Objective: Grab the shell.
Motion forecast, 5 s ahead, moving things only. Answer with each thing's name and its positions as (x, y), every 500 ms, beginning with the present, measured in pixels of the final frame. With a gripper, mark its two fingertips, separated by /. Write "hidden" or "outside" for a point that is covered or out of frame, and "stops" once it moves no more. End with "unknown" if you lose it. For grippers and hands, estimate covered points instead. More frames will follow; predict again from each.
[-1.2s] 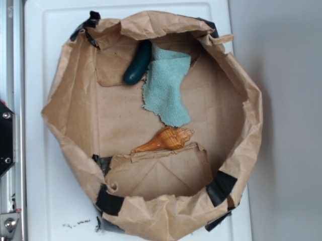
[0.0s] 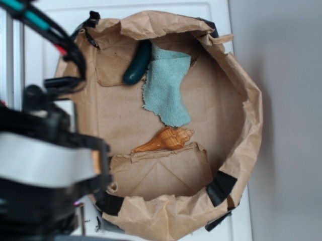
orange spiral shell: (167, 140) (167, 140) (167, 140) (167, 140) hidden hidden (167, 140) (167, 140) (168, 141) (170, 141) (178, 140)
black robot gripper: (63, 136)/(63, 193) (108, 131)/(106, 193) (140, 127)/(137, 193) (157, 125)/(154, 191) (195, 119)/(192, 185) (181, 106)/(184, 171) (172, 103)/(178, 164) (166, 114)/(176, 165) (157, 126)/(171, 162) (158, 133)/(168, 155) (167, 136)/(176, 154)

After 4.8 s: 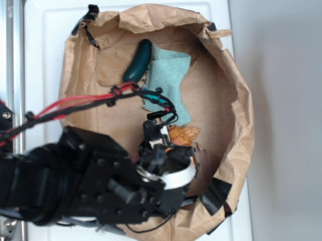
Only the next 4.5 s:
orange spiral shell: (174, 140) (188, 134) (203, 121) (206, 115) (203, 116) (202, 113) (203, 114) (208, 122) (195, 135) (181, 130)
black robot gripper: (163, 136)/(172, 154) (177, 131)/(186, 149) (191, 119)/(201, 137) (198, 106)/(205, 139) (201, 95)/(203, 153) (208, 86)/(213, 143) (209, 88)/(215, 141) (210, 101)/(215, 145) (204, 110)/(207, 154) (194, 99)/(200, 155)

